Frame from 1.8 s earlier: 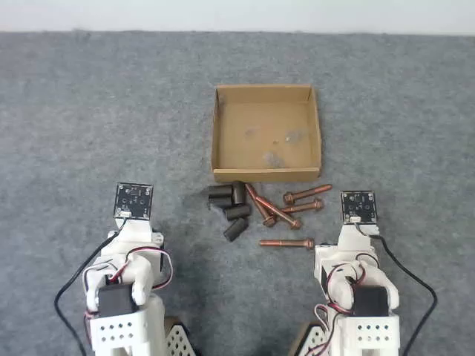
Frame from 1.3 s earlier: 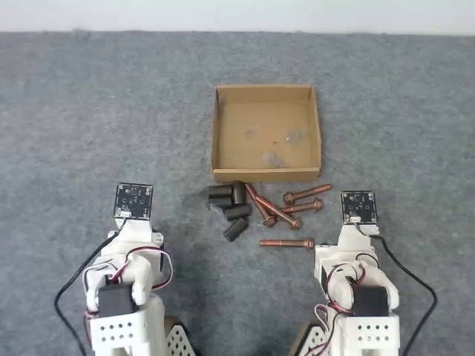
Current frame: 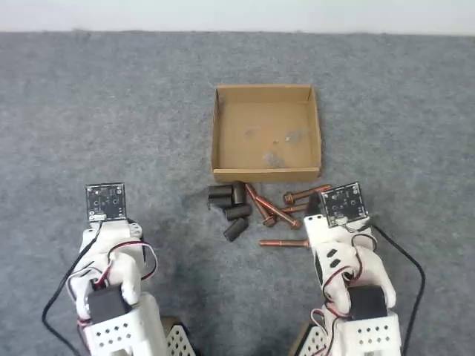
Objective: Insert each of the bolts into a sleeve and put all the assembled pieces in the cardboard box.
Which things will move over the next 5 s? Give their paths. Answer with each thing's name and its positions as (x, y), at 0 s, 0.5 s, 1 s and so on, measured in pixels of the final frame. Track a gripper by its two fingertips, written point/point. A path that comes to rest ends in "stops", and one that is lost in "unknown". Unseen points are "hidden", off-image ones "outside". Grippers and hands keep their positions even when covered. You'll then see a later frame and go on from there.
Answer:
black sleeve: (236, 229) (236, 229) (236, 229) (236, 229) hidden hidden hidden hidden hidden hidden (229, 243)
right gripper: (315, 192)/(321, 191) (280, 203)/(288, 199) (260, 215)/(273, 210) (243, 224)/(260, 219) (233, 229)/(250, 223) (231, 234)/(247, 226) (233, 240)/(248, 230) (236, 245)/(251, 234) (243, 249)/(258, 238) (242, 247)/(257, 237) (238, 244)/(253, 234)

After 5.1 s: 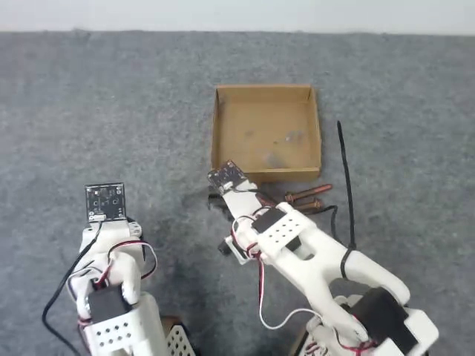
black sleeve: (229, 243) (221, 237) (221, 237) hidden hidden hidden hidden hidden hidden hidden hidden
left gripper: (118, 218)/(124, 217) (118, 218)/(124, 217) (118, 218)/(124, 217) (118, 218)/(124, 217) (118, 218)/(124, 217) (118, 218)/(124, 217) (118, 218)/(124, 217) (118, 217)/(124, 216) (124, 204)/(131, 203) (148, 185)/(157, 187) (194, 180)/(204, 186)
right gripper: (237, 243)/(252, 234) (231, 238)/(247, 229) (226, 226)/(243, 218) (215, 239)/(232, 229) (213, 241)/(231, 232) (214, 240)/(230, 232) (215, 239)/(228, 232) (251, 216)/(264, 211) (329, 213)/(342, 213) (375, 233)/(388, 237) (387, 247)/(400, 252)

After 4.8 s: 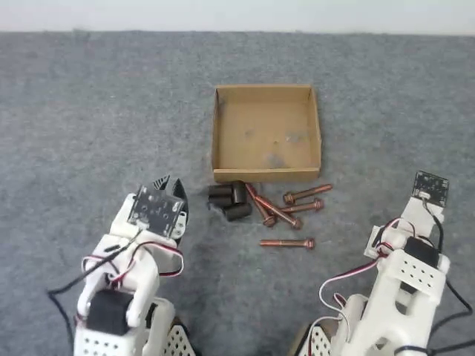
black sleeve: hidden hidden hidden hidden hidden hidden hidden hidden hidden (332, 130) (293, 118)
left gripper: (169, 175)/(179, 178) (232, 188)/(241, 199) (254, 204)/(261, 217) (276, 220)/(282, 234) (293, 233)/(297, 248) (295, 239)/(296, 247) (278, 232)/(281, 240) (233, 197)/(239, 203) (140, 188)/(148, 188) (114, 200)/(122, 198) (114, 199)/(123, 197)
right gripper: (386, 246)/(399, 251) (390, 248)/(402, 253) (390, 249)/(403, 254) (390, 250)/(403, 255) (390, 251)/(403, 255) (390, 251)/(403, 255) (390, 251)/(403, 255) (385, 237)/(398, 240) (369, 188)/(382, 189) (325, 129)/(339, 128) (285, 116)/(301, 115)

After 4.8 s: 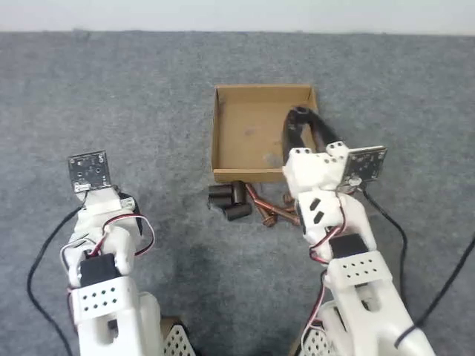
black sleeve: (301, 116) (282, 122) (262, 149) (263, 168) (257, 173) (257, 173) (257, 173) hidden hidden hidden hidden
copper bolt: hidden hidden hidden hidden (143, 153) (176, 118) (215, 116) (255, 123) (255, 128) stops
left gripper: (114, 200)/(122, 197) (116, 199)/(124, 197) (116, 197)/(124, 196) (116, 194)/(124, 193) (137, 149)/(147, 150) (170, 113)/(182, 114) (209, 111)/(221, 112) (249, 118)/(261, 121) (249, 124)/(261, 126) stops
right gripper: (292, 113)/(309, 112) (274, 120)/(290, 119) (254, 148)/(270, 145) (255, 168)/(271, 163) (249, 172)/(265, 168) (249, 172)/(265, 168) (248, 172)/(265, 168) (248, 173)/(264, 168) (248, 173)/(264, 168) (247, 173)/(264, 169) (245, 177)/(261, 172)

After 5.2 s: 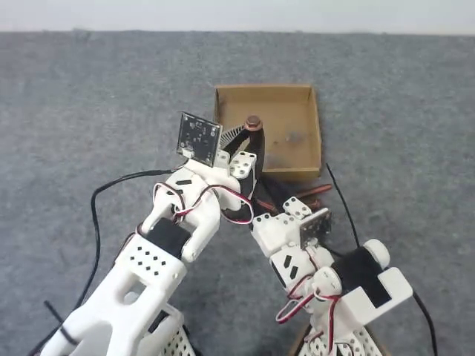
copper bolt: (253, 132) (252, 135) (252, 138) (255, 143) (258, 152) (258, 163) (258, 167) (262, 166) (264, 166) (264, 167) (264, 170)
left gripper: (247, 128)/(259, 131) (246, 131)/(258, 134) (246, 134)/(258, 137) (249, 139)/(261, 142) (252, 148)/(264, 151) (252, 157)/(263, 162) (252, 161)/(264, 165) (252, 156)/(269, 164) (254, 154)/(273, 163) (238, 148)/(260, 155) (216, 140)/(243, 144)
right gripper: (243, 178)/(260, 174) (245, 176)/(262, 172) (247, 175)/(263, 171) (248, 175)/(264, 171) (250, 175)/(266, 171) (252, 174)/(268, 170) (252, 173)/(269, 168) (255, 172)/(271, 167) stops

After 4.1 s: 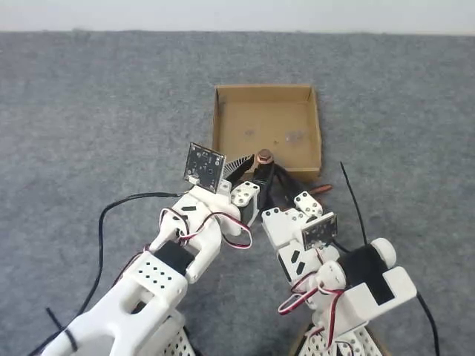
black sleeve: hidden hidden hidden (264, 172) (272, 168) (281, 141) (274, 120) (278, 109) hidden hidden hidden
copper bolt: (264, 165) (264, 168) (264, 170) (264, 173) (272, 169) (281, 142) (274, 121) (279, 114) hidden hidden (303, 129)
left gripper: (255, 154)/(273, 163) (233, 147)/(257, 153) (212, 139)/(240, 142) (191, 131)/(223, 131) (129, 174)/(135, 173) (114, 177)/(120, 177) stops
right gripper: (256, 171)/(272, 166) (256, 171)/(272, 166) (256, 171)/(272, 166) (256, 171)/(272, 166) (264, 167)/(281, 162) (273, 136)/(291, 133) (265, 117)/(282, 115) (270, 109)/(287, 106) (287, 115)/(301, 112) (294, 121)/(309, 118) (296, 118)/(314, 116)

